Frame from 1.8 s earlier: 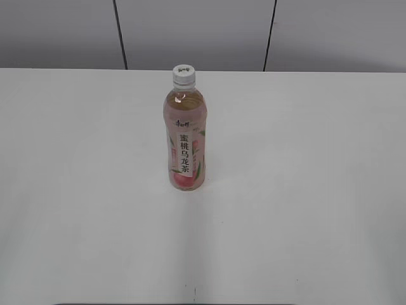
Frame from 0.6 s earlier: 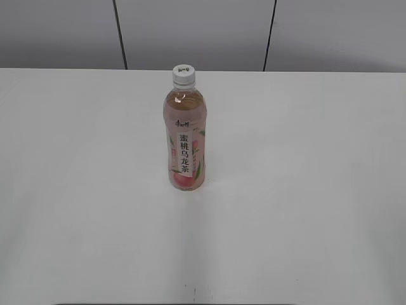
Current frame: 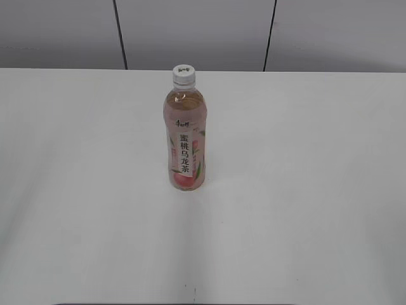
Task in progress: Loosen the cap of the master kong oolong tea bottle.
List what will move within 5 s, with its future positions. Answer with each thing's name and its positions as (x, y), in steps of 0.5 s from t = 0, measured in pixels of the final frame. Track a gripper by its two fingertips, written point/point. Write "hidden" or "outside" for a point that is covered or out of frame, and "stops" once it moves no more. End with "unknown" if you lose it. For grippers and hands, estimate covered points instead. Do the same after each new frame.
robot's left gripper: outside outside outside (20, 77)/(51, 83) (83, 117)/(105, 132) (136, 110)/(160, 135) (149, 112)/(173, 134) (168, 121)/(190, 142) (177, 97)/(199, 117) (184, 100)/(204, 120) (191, 102)/(211, 121)

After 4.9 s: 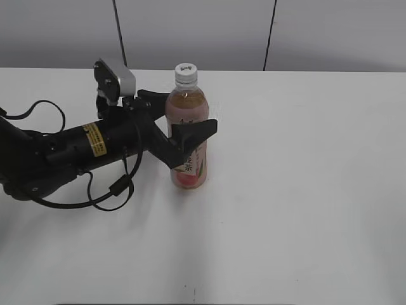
peach oolong tea bottle with white cap: (188, 130) (187, 130) (187, 130) (187, 130) (187, 130) (187, 130) (188, 131) (190, 133) (200, 147) (205, 155) (206, 156)
robot's left gripper: (193, 102)/(213, 122) (187, 100)/(209, 118) (190, 102)/(207, 116) (190, 102)/(207, 116) (190, 102)/(207, 116) (190, 102)/(207, 116) (190, 102)/(207, 116) (194, 105)/(210, 120) (208, 120)/(220, 140) (215, 130)/(225, 153) (216, 131)/(225, 154)
robot's right gripper: outside outside outside outside outside outside outside outside (281, 5)/outside (232, 24)/(243, 10) (206, 39)/(216, 25)

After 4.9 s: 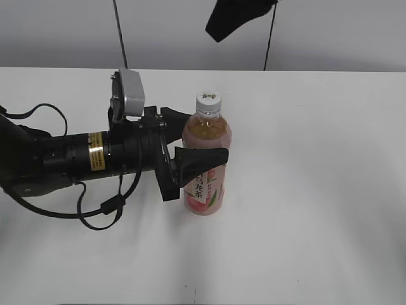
robot's right gripper: (219, 33)/(228, 20) (190, 53)/(205, 41) (198, 75)/(216, 66) (193, 94)/(211, 86) (196, 93)/(219, 90) (193, 88)/(218, 87) (192, 88)/(217, 88) (193, 93)/(220, 93) (189, 95)/(219, 96) (189, 95)/(220, 96) (187, 103)/(217, 102)

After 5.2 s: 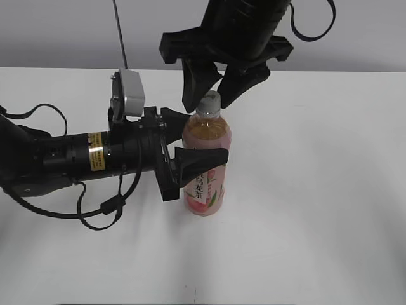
robot's right gripper: (189, 106)/(217, 103) (197, 105)/(216, 102) (199, 107)/(215, 100) (202, 110)/(211, 98) (208, 111)/(206, 95) (212, 110)/(201, 93) (213, 108)/(193, 96) (209, 110)/(190, 96) (193, 115)/(174, 96) (196, 64)/(196, 33) (177, 29)/(210, 22)

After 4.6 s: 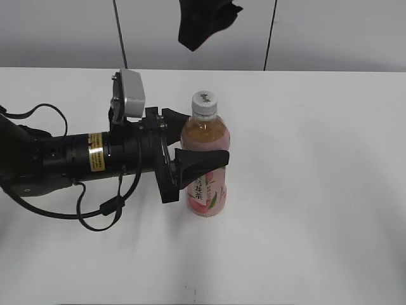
robot's right gripper: (193, 44)/(206, 17) (170, 27)/(206, 25) (159, 35)/(199, 40) (173, 73)/(210, 73) (170, 78)/(208, 75) (184, 108)/(219, 100) (190, 110)/(220, 103) (195, 109)/(215, 104) (197, 111)/(213, 102) (201, 114)/(210, 100) (205, 115)/(206, 98)

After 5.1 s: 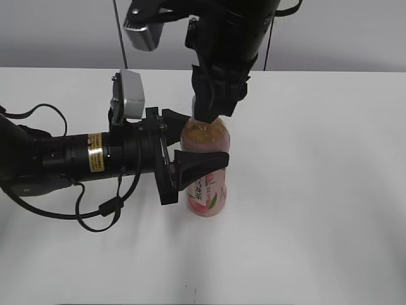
robot's right gripper: (205, 115)/(206, 98) (209, 116)/(202, 98) (210, 116)/(196, 99) (210, 113)/(196, 97) (210, 113)/(196, 97) (208, 114)/(196, 97) (207, 114)/(195, 97) (206, 113)/(196, 96) (206, 113)/(195, 96) (209, 112)/(193, 97) (210, 112)/(191, 98)

